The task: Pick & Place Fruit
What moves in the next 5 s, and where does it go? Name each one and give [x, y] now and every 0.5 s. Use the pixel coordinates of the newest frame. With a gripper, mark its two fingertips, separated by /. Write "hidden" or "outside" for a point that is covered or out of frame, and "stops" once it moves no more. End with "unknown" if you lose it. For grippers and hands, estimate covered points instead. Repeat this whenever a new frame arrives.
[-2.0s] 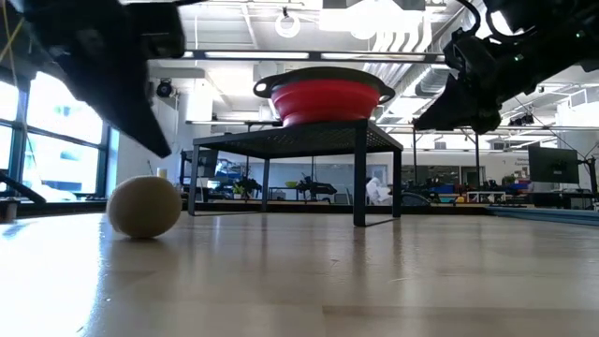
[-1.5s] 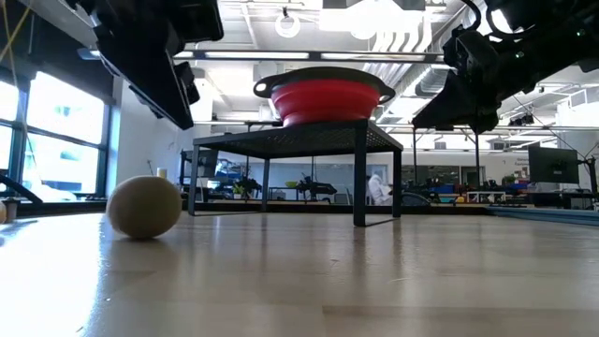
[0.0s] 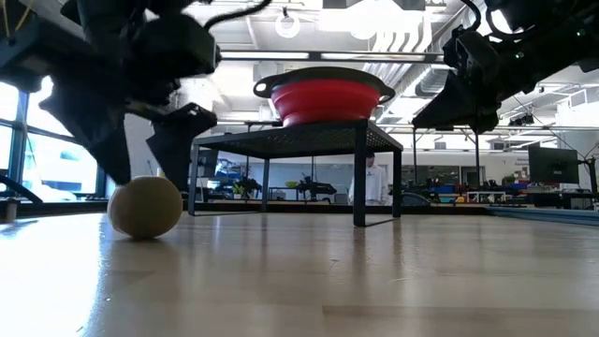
brown kiwi fruit: [144, 207] [145, 207] [147, 207] [149, 207] [153, 206] [165, 201] [213, 168] [282, 108] [326, 62] [348, 23] hidden
robot's left gripper: [180, 191]/[124, 186] [163, 234]/[103, 238] [164, 234]/[104, 238] [161, 235]/[105, 237] [159, 235]/[110, 237] [174, 231]/[134, 231] [219, 208]/[189, 200] [308, 134]/[307, 114] [337, 88]/[345, 64] [364, 48]/[371, 28] [375, 1]/outside

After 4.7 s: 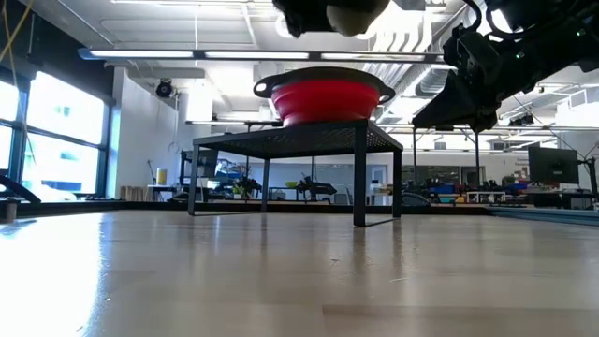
brown kiwi fruit: [357, 7] hidden [337, 49] [336, 60] hidden hidden hidden hidden hidden hidden hidden
robot's left gripper: [367, 31]/[373, 14] [365, 6]/outside [329, 59]/[343, 47] [338, 80]/[353, 67] [327, 92]/[344, 81] [328, 92]/[344, 81] [332, 108]/[355, 91] [330, 86]/[352, 65] [334, 63]/[349, 37] [336, 58]/[346, 46] [342, 51]/[345, 47]

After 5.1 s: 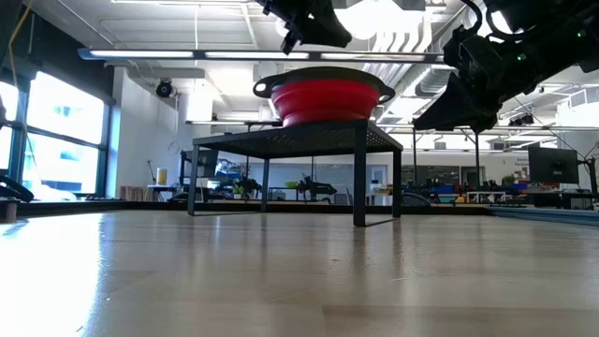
robot's left gripper: [345, 45]/[349, 41] [351, 38]/[353, 35] [290, 25]/[291, 21] outside outside outside [78, 40]/[73, 26] outside outside outside outside

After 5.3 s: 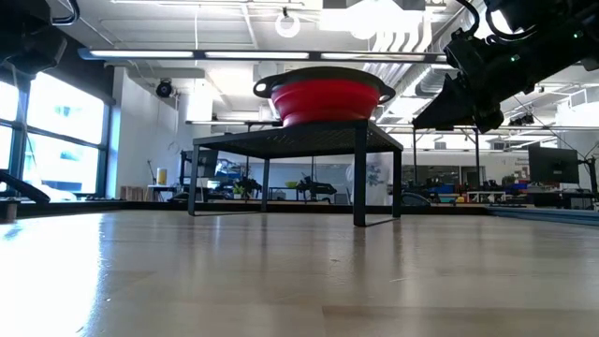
robot's left gripper: outside outside outside outside/[10, 197] outside outside outside outside outside outside [48, 128]/[67, 111]

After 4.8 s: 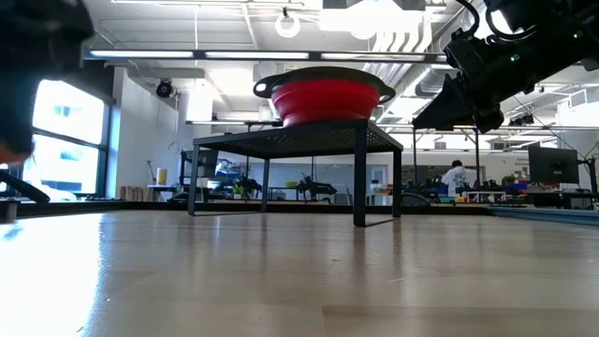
small red-orange fruit: [7, 147] [95, 65] [203, 38] [259, 21] [280, 27] hidden hidden hidden hidden hidden hidden
robot's left gripper: outside/[18, 155] [99, 85]/[109, 59] [216, 51]/[223, 25] [269, 49]/[276, 29] [282, 32]/[290, 18] [291, 71]/[300, 65] [286, 100]/[295, 96] [294, 95]/[303, 91] [292, 85]/[306, 78] [259, 52]/[269, 38] outside

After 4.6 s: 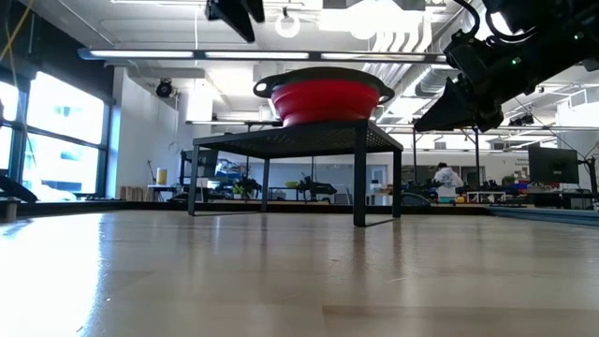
robot's left gripper: [251, 44]/[259, 27] outside [127, 50]/[101, 38] [12, 53]/outside outside outside outside outside outside outside outside

